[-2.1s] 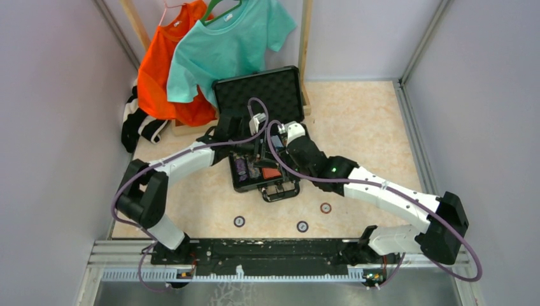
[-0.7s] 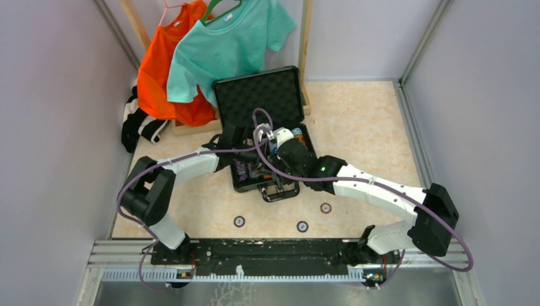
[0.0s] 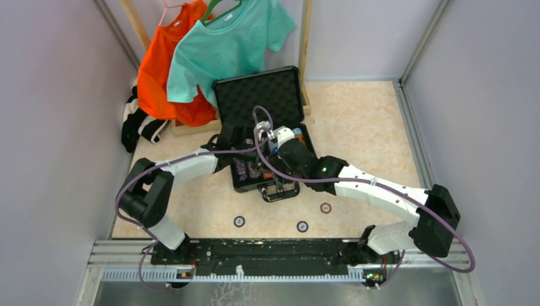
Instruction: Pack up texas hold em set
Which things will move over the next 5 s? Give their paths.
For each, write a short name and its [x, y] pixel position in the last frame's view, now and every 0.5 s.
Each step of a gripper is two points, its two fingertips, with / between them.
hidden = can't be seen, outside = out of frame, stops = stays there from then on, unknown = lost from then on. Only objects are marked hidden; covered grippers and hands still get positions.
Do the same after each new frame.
robot's right gripper: [275, 173]/[287, 166] [289, 169]/[298, 164] [284, 184]/[291, 174] [277, 185]/[281, 176] [276, 182]/[279, 175] [278, 180]/[282, 174] [274, 180]/[277, 175] [275, 179]/[275, 179] [278, 179]/[278, 179] [280, 178]/[281, 176] [279, 176]/[280, 174]

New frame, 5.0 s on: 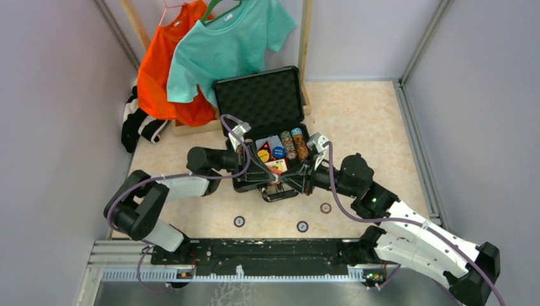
red and white poker chip: [275, 178] [273, 179] [277, 174] hidden hidden hidden [291, 156] hidden hidden hidden hidden
robot's left gripper: [276, 178]/[276, 178] [274, 179]/[274, 179] [274, 175]/[270, 180] [264, 170]/[263, 174] [261, 165]/[264, 170] stops
robot's right gripper: [279, 176]/[280, 174] [277, 176]/[277, 176] [281, 172]/[281, 171] [287, 149]/[288, 149] [297, 146]/[297, 145] [295, 151]/[295, 151] [292, 153]/[292, 153] [291, 157]/[291, 157] [293, 156]/[293, 155] [293, 155]/[296, 149] [299, 138]/[303, 134]

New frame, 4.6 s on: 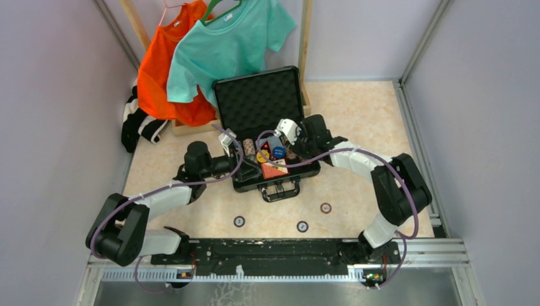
robot's left gripper: [259, 165]/[263, 170] [256, 164]/[261, 168] [246, 158]/[255, 161] [244, 157]/[256, 161] stops
robot's right gripper: [294, 151]/[297, 146] [306, 135]/[311, 131] [310, 143]/[316, 141] [310, 144]/[312, 143] [311, 144]/[311, 144] [308, 152]/[311, 151] [308, 147]/[313, 146] [311, 146]/[313, 146] [313, 148]/[318, 147] [312, 147]/[318, 146] [312, 147]/[313, 147]

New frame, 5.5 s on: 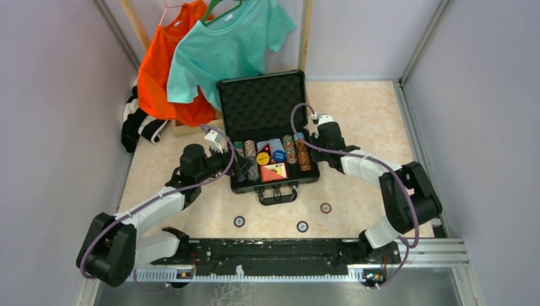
robot's right gripper: [314, 153]/[314, 153] [311, 155]/[322, 153] [296, 164]/[312, 157] [310, 178]/[310, 177] [293, 164]/[293, 164] [290, 172]/[290, 171] [290, 178]/[294, 176] [287, 175]/[291, 174] [294, 169]/[298, 168] stops

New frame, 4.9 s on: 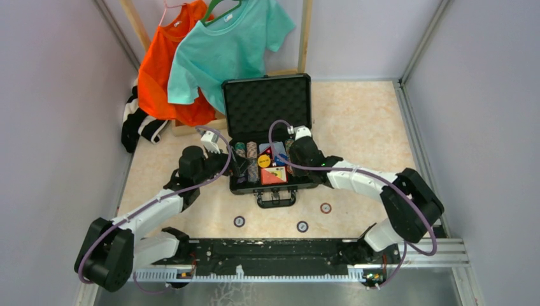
robot's right gripper: [292, 166]/[297, 165] [290, 160]/[295, 159] [291, 162]/[295, 160] [287, 156]/[294, 154] [286, 170]/[293, 167] [288, 169]/[295, 166] [290, 168]/[296, 165] [291, 167]/[297, 164] [292, 164]/[298, 162] [288, 167]/[297, 163] [287, 169]/[295, 165]

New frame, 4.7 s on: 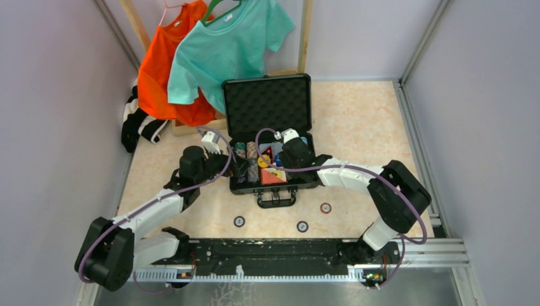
robot's right gripper: [288, 170]/[297, 165] [289, 168]/[296, 164] [290, 166]/[297, 163] [289, 167]/[297, 163] [287, 167]/[297, 163] [286, 166]/[295, 162] [287, 166]/[296, 162] [290, 164]/[299, 161] [295, 161]/[304, 157] [295, 160]/[304, 157] [295, 161]/[296, 160]

